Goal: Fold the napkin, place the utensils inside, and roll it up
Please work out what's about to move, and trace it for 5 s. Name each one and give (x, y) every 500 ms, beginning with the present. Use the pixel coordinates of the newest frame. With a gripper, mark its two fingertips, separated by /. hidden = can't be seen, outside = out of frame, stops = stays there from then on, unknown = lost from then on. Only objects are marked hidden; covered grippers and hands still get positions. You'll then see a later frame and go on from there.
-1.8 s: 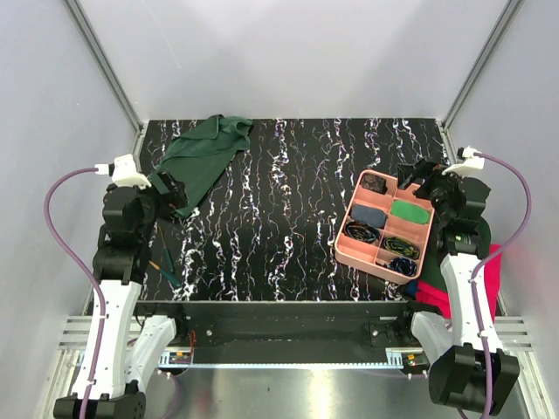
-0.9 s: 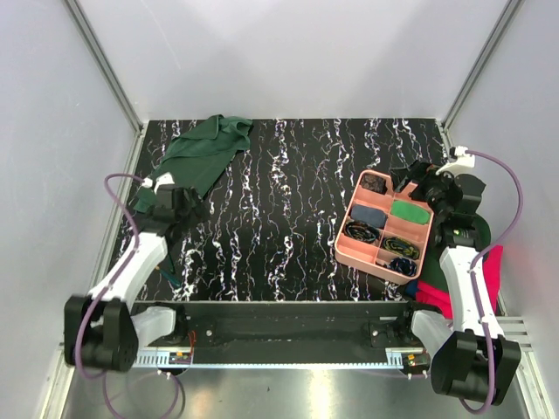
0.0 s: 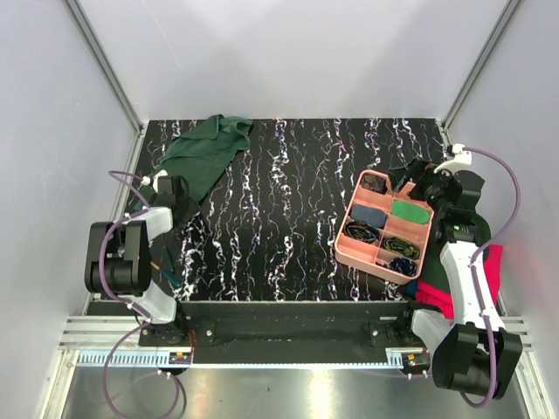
dark green napkin: (197, 163) (215, 172) (226, 177) (226, 179) (226, 180) (226, 180) (226, 180) (226, 180) (227, 181) (229, 184) (245, 187)
left gripper: (196, 215)/(189, 207) (240, 215)/(234, 208) (264, 215)/(249, 187) (210, 210)/(189, 183) (156, 206)/(130, 178) (154, 205)/(126, 177) (154, 204)/(126, 177) (155, 204)/(127, 176) (157, 206)/(128, 177) (161, 208)/(132, 180) (201, 216)/(180, 189)
right gripper: (395, 190)/(389, 169) (361, 190)/(353, 174) (315, 186)/(304, 176) (255, 207)/(243, 196) (194, 228)/(182, 215) (190, 230)/(179, 218) (190, 232)/(179, 220) (190, 231)/(181, 222) (193, 223)/(187, 217) (251, 181)/(246, 177) (310, 190)/(305, 186)

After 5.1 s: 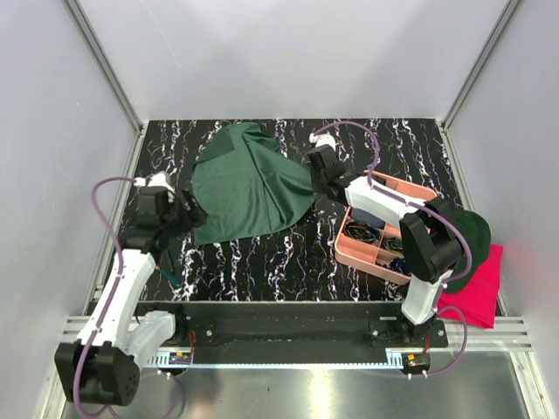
dark green napkin: (247, 187) (248, 187) (249, 188) (250, 188) (250, 182) (238, 183) (233, 193) (231, 202) (248, 198) (250, 200) (251, 202)
left gripper: (205, 217)/(186, 190) (203, 227)/(189, 206) (201, 238)/(193, 223) (200, 241)/(196, 234) (189, 214)/(186, 209) (137, 166)/(136, 160) (111, 163)/(109, 157) (98, 161)/(95, 155) (155, 150)/(151, 144) (156, 164)/(144, 147) (157, 178)/(137, 150)
right gripper: (316, 192)/(312, 188) (317, 194)/(313, 190) (318, 196)/(314, 192) (319, 197)/(314, 193) (321, 179)/(318, 174) (345, 124)/(344, 117) (345, 114)/(343, 107) (337, 107)/(335, 100) (286, 111)/(284, 104) (261, 171)/(253, 161) (235, 231)/(222, 218)

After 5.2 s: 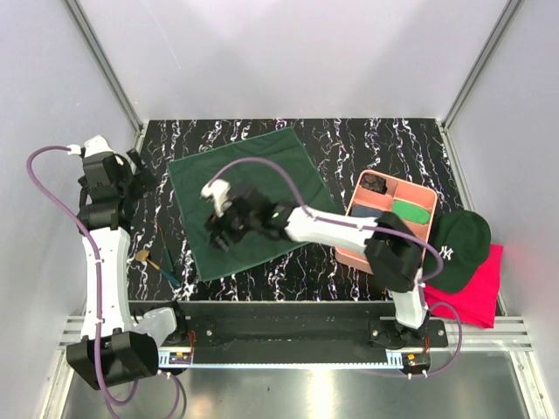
right gripper: (224, 251)/(210, 236) (206, 291)/(188, 279) (206, 290)/(188, 279) (206, 287)/(190, 278) (205, 289)/(190, 279) (207, 285)/(190, 274) (210, 280)/(191, 268) (209, 286)/(189, 273) (208, 293)/(187, 281) (205, 290)/(192, 282) (205, 277)/(199, 273)

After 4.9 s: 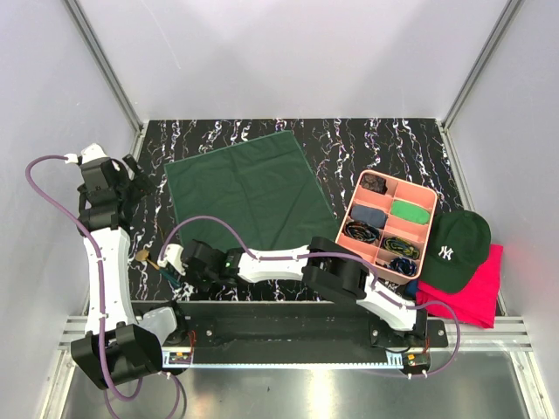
dark green napkin: (248, 206) (247, 204) (254, 196) (261, 188) (264, 184) (265, 182) stops
left gripper: (154, 188)/(129, 156) (153, 188)/(128, 156) (153, 188)/(129, 156) (154, 188)/(131, 157) (156, 188)/(133, 158) (158, 188)/(136, 159) (160, 188)/(139, 160) (162, 189)/(142, 160) (181, 196)/(166, 171) (196, 194)/(184, 174) (197, 185)/(189, 173)
right gripper: (201, 286)/(196, 283) (218, 243)/(212, 239) (245, 205)/(239, 200) (265, 171)/(260, 167) (276, 154)/(270, 151) (280, 150)/(274, 144) (282, 149)/(274, 136) (284, 148)/(274, 129) (289, 172)/(277, 160) (300, 195)/(287, 186) (316, 212)/(302, 200)

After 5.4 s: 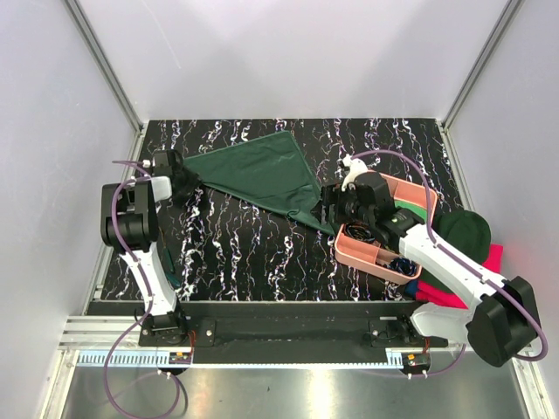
dark green napkin: (265, 178) (247, 184) (247, 186) (247, 187) (247, 187) (247, 187) (247, 186) (247, 184) stops
left gripper: (197, 182)/(192, 175) (178, 194)/(172, 186) (182, 183)/(166, 166) (185, 171)/(163, 147) (187, 164)/(164, 138) (188, 164)/(165, 138) (189, 164)/(165, 138) (191, 164)/(166, 138) (192, 164)/(167, 137) (192, 163)/(167, 137) (187, 179)/(165, 154)
right gripper: (327, 224)/(313, 211) (314, 240)/(307, 229) (298, 224)/(290, 216) (292, 203)/(284, 197) (292, 193)/(285, 188) (292, 192)/(286, 189) (292, 189)/(288, 187) (293, 185)/(288, 182) stops

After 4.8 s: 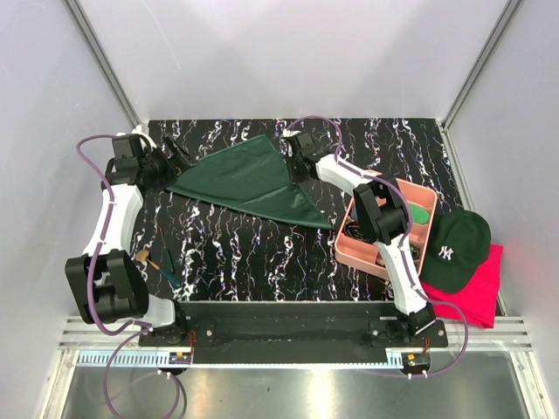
gold fork with green handle: (166, 249) (166, 249) (166, 249) (166, 249) (166, 249) (180, 243) (190, 241) hidden hidden hidden hidden
left gripper: (192, 163)/(167, 137) (179, 199)/(162, 177) (165, 247)/(172, 228) (160, 245)/(171, 224) (161, 228)/(168, 220) (166, 222)/(170, 216) (170, 222)/(172, 215) (172, 224)/(173, 215) (174, 227)/(174, 214) (177, 215)/(167, 200) (181, 200)/(159, 183)
right gripper: (296, 182)/(292, 180) (289, 184)/(280, 179) (290, 184)/(276, 178) (288, 184)/(273, 178) (287, 184)/(273, 178) (264, 210)/(250, 201) (237, 238)/(224, 228) (226, 243)/(216, 234) (214, 249)/(207, 241) (227, 238)/(221, 232) (245, 225)/(239, 220)

